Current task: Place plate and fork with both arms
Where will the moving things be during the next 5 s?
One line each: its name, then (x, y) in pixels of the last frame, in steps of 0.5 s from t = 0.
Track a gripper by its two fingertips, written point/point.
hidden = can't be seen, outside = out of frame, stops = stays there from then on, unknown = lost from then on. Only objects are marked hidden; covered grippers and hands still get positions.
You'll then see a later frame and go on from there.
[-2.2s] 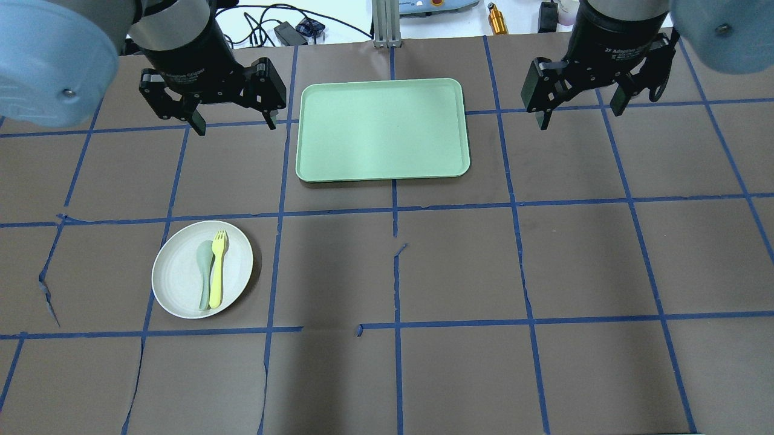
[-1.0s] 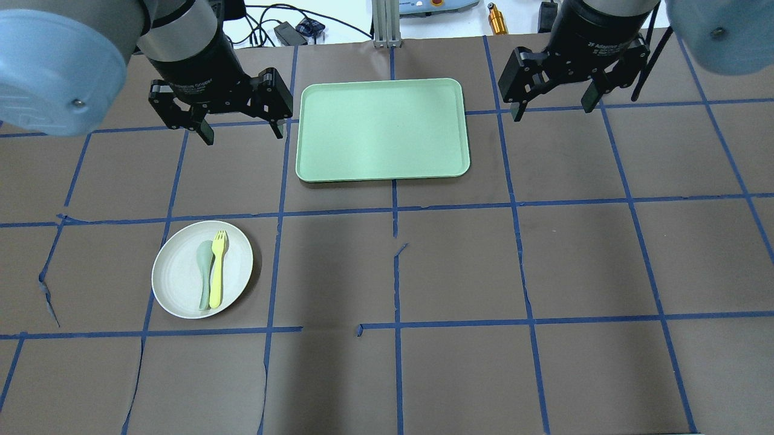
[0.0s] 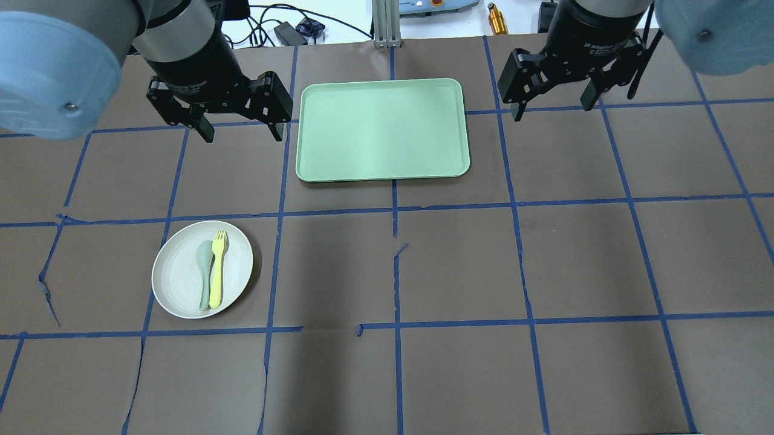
white round plate: (202, 269) (202, 269) (202, 269) (202, 269) (202, 269) (201, 270) (208, 259) (239, 211) (275, 169) (324, 150) (374, 131)
yellow fork: (218, 268) (218, 268) (218, 268) (218, 268) (218, 268) (217, 269) (224, 260) (254, 213) (289, 172) (336, 153) (383, 135)
pale green spoon: (204, 273) (204, 273) (204, 273) (204, 273) (204, 273) (204, 274) (210, 263) (241, 215) (275, 174) (323, 156) (371, 138)
robot's left gripper: (213, 137)/(277, 134) (213, 139)/(276, 137) (178, 181)/(233, 181) (136, 247)/(183, 242) (131, 283)/(174, 273) (147, 287)/(170, 280) (156, 282)/(160, 281) (172, 237)/(174, 237) (231, 161)/(233, 161) (305, 121)/(307, 120) (333, 129)/(334, 128)

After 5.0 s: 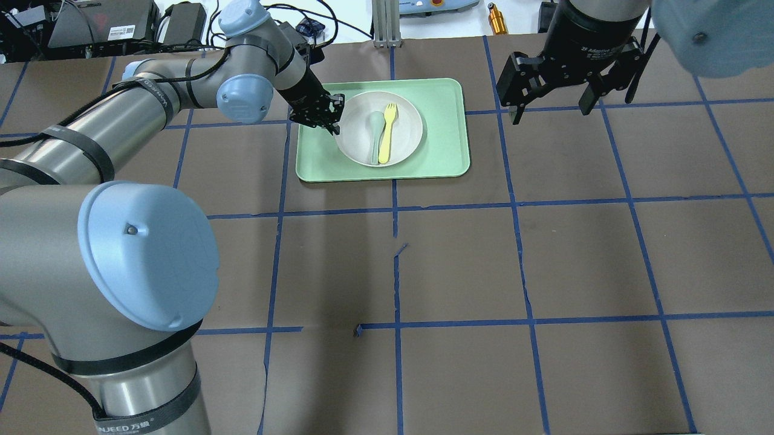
robot's left gripper: (333, 129)/(335, 129) (303, 127)/(325, 123) (234, 136)/(282, 130) (198, 159)/(259, 151) (200, 173)/(263, 166) stops
robot's right gripper: (515, 118)/(579, 109) (515, 118)/(579, 109) (514, 118)/(578, 110) (516, 120)/(579, 111) (492, 115)/(552, 104) (425, 93)/(472, 85) (390, 110)/(426, 104) (387, 122)/(417, 122) (386, 130)/(410, 131) (386, 137)/(406, 137) (385, 135)/(405, 135)

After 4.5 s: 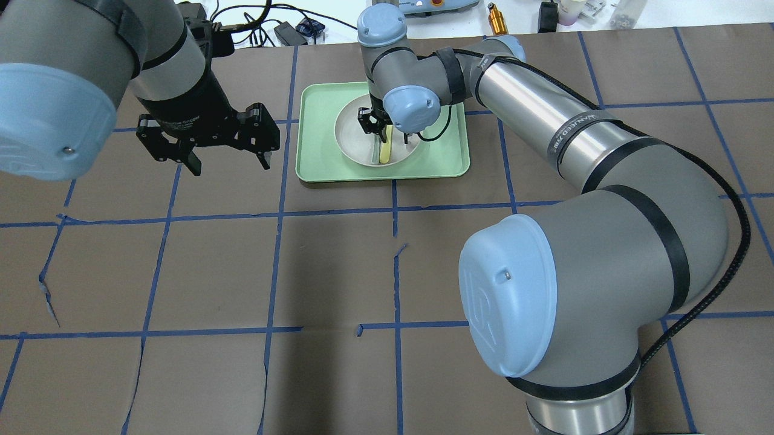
yellow fork: (387, 133) (386, 132) (386, 132) (386, 132) (386, 132) (387, 132) (389, 130) (405, 126) (439, 127) (441, 130) (441, 133)
robot's right gripper: (386, 137)/(406, 137) (385, 135)/(405, 135) (384, 130)/(403, 130) (382, 129)/(402, 129) (382, 131)/(399, 132) (381, 133)/(397, 133) (386, 132)/(393, 132) (404, 119)/(411, 118) (437, 125)/(444, 124) (438, 134)/(446, 133) (439, 119)/(480, 113)

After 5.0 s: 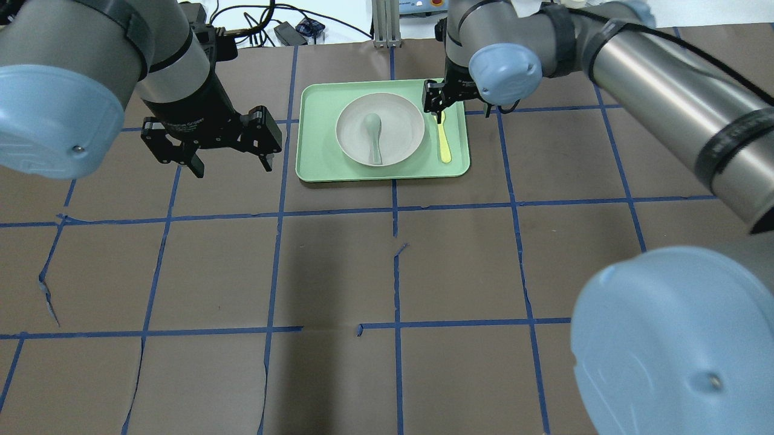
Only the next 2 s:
robot's right gripper: (443, 117)/(486, 112) (496, 114)/(558, 104) (511, 136)/(578, 126) (501, 127)/(566, 118) (498, 126)/(563, 117)

